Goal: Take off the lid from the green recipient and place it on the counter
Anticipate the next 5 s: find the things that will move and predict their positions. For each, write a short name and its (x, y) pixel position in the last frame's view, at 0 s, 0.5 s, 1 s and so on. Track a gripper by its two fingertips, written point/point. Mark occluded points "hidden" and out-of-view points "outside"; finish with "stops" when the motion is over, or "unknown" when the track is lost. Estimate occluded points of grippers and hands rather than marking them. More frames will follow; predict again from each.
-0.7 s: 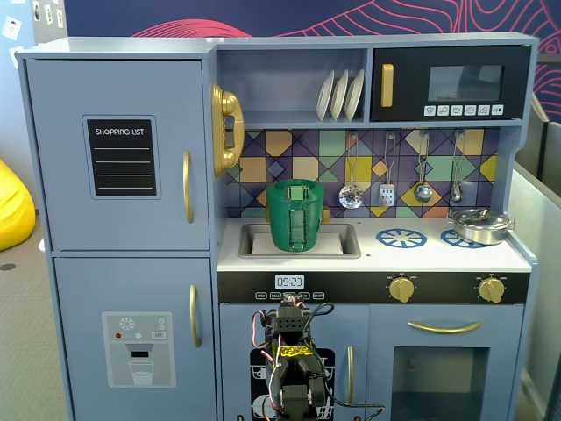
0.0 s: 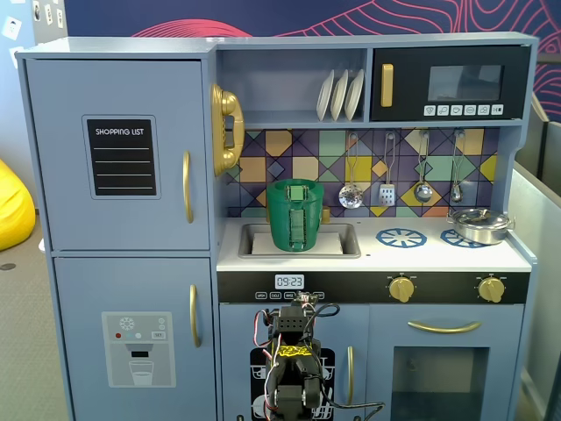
green lid: (295, 190) (295, 190) (295, 190) (295, 190) (295, 187) (295, 180) (313, 176) (394, 188) (420, 219) (415, 228) (409, 238)
black robot gripper: (295, 318)/(307, 319) (288, 244)/(308, 245) (284, 197)/(309, 197) (285, 191)/(308, 191) (286, 188)/(306, 188) (286, 181)/(305, 181) (302, 178)/(320, 178) (375, 191)/(392, 194) (399, 221)/(418, 224) (394, 228)/(415, 232) (389, 236)/(413, 239)

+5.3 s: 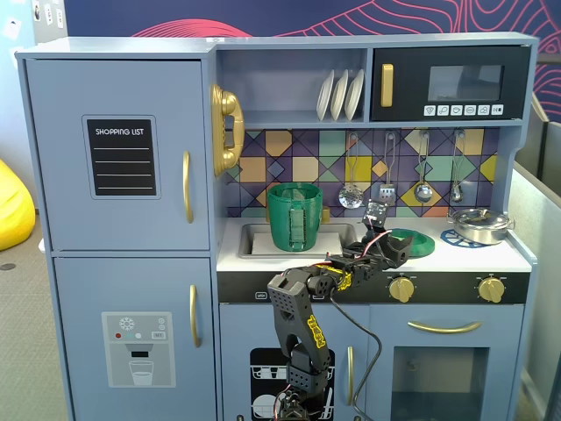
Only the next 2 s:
black robot gripper: (387, 240)/(411, 244) (382, 233)/(404, 238) (330, 289)/(340, 293) (312, 303)/(320, 305) (295, 317)/(301, 317)

